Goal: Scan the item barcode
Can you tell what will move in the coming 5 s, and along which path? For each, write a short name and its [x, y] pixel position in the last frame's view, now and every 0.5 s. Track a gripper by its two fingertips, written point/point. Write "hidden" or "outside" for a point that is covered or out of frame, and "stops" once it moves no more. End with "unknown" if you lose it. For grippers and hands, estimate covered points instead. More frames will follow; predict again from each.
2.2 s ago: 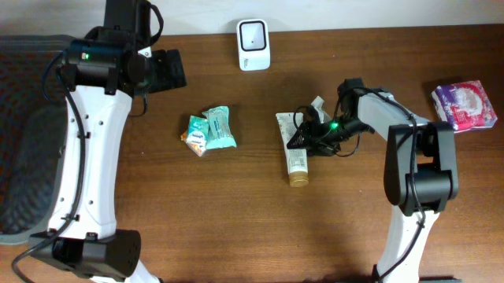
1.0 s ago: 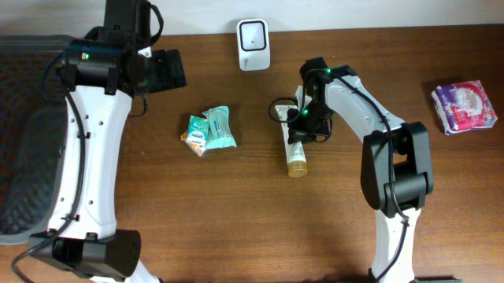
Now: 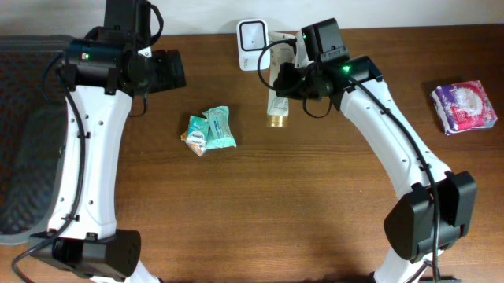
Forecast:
white tube with gold cap: [280, 79] [272, 110] [272, 105] [280, 112] [299, 135] [307, 144] [307, 144] [282, 130] [282, 130] [289, 132] [323, 141]
robot's right gripper: [277, 85]/[277, 85] [273, 108]/[273, 108] [271, 99]/[271, 99] [297, 115]/[297, 115] [303, 139]/[310, 142] [301, 129]/[335, 138] [302, 144]/[313, 148] [275, 125]/[293, 134] [282, 118]/[306, 128] [286, 135]/[287, 135] [324, 143]/[324, 143]

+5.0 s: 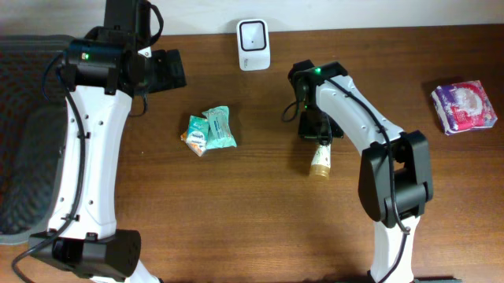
white tube with gold cap: [323, 141] [324, 144] [325, 147] [325, 147] [325, 147] [325, 147] [324, 147] [319, 147] [315, 156] [315, 156] [321, 159]
robot's right gripper: [324, 143]/[324, 143] [320, 146]/[340, 146] [322, 132]/[347, 135] [325, 112]/[357, 121] [319, 123]/[350, 132] [317, 128]/[343, 134] [319, 138]/[342, 147] [308, 133]/[324, 141] [324, 145]/[335, 149] [312, 156]/[333, 156] [308, 148]/[320, 151]

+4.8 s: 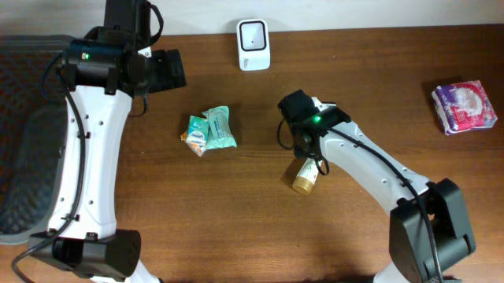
white tube with gold cap: [315, 156] [331, 165] [347, 175] [347, 175] [346, 175] [324, 174] [328, 174] [329, 175] [317, 176] [306, 175] [291, 132]
robot's right gripper: [311, 147]/[332, 148] [318, 159]/[331, 162] [321, 151]/[346, 153] [339, 155]/[372, 168] [337, 155]/[359, 171] [323, 167]/[331, 172] [315, 164]/[316, 164] [322, 167]/[327, 168] [309, 148]/[348, 148] [300, 174]/[317, 174] [298, 169]/[299, 169]

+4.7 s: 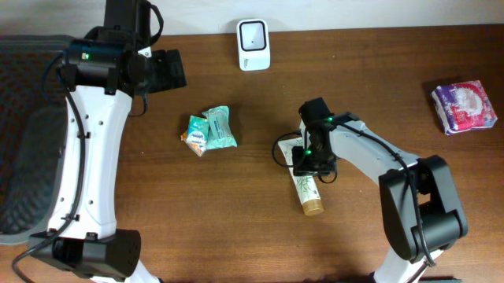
white tube with gold cap: [302, 175] [284, 104] [275, 50] [267, 33] [272, 32] [311, 38] [389, 85] [428, 115] stops
robot's left gripper: [130, 84]/[175, 74] [130, 84]/[175, 74] [130, 84]/[175, 74] [130, 84]/[175, 74] [130, 84]/[175, 74] [130, 84]/[175, 74] [130, 84]/[175, 74] [130, 84]/[175, 74] [130, 84]/[175, 74] [130, 84]/[175, 74] [207, 88]/[248, 85]
robot's right gripper: [295, 173]/[307, 173] [290, 139]/[290, 139] [274, 51]/[274, 51] [267, 23]/[267, 23] [251, 24]/[251, 24] [273, 31]/[273, 31] [428, 74]/[429, 74] [406, 92]/[444, 97] [301, 94]/[338, 99] [356, 84]/[392, 96] [356, 84]/[392, 96]

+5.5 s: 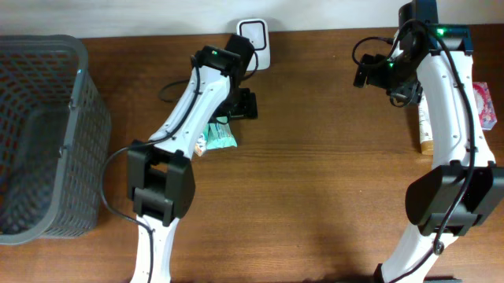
teal wipes packet: [220, 128] [220, 128] [232, 130] [271, 138] [273, 136] [273, 136] [273, 136] [273, 136] [273, 133] [268, 130] [286, 143]
robot's left gripper: [218, 120]/[248, 117] [215, 120]/[239, 117] [226, 132]/[244, 131] [263, 127]/[299, 127] [162, 84]/[200, 76] stops
robot's right gripper: [356, 84]/[392, 96] [356, 84]/[392, 96] [356, 84]/[392, 96] [356, 84]/[392, 96] [356, 84]/[392, 96] [330, 81]/[361, 95] [264, 120]/[289, 121] [249, 141]/[270, 136] [262, 136]/[278, 132] [269, 138]/[269, 138] [282, 136]/[282, 136]

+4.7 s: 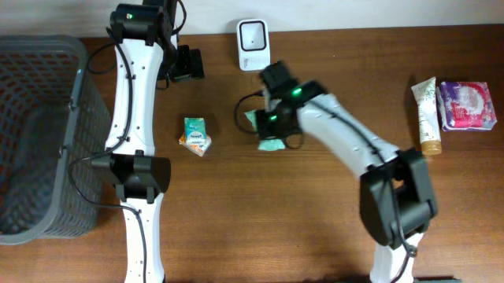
teal wipes packet: [266, 130] [300, 152] [302, 160] [302, 160] [298, 146] [295, 131] [276, 114] [257, 97] [250, 112] [299, 128] [324, 145]
robot's right gripper: [264, 134]/[265, 134] [301, 153]/[303, 155] [320, 136]/[335, 141] [293, 171]/[315, 165] [278, 142]/[285, 143] [293, 137]/[295, 138] [280, 123]/[279, 121] [256, 106]/[255, 104] [240, 116]/[240, 115] [299, 132]/[303, 132] [310, 148]/[334, 148]

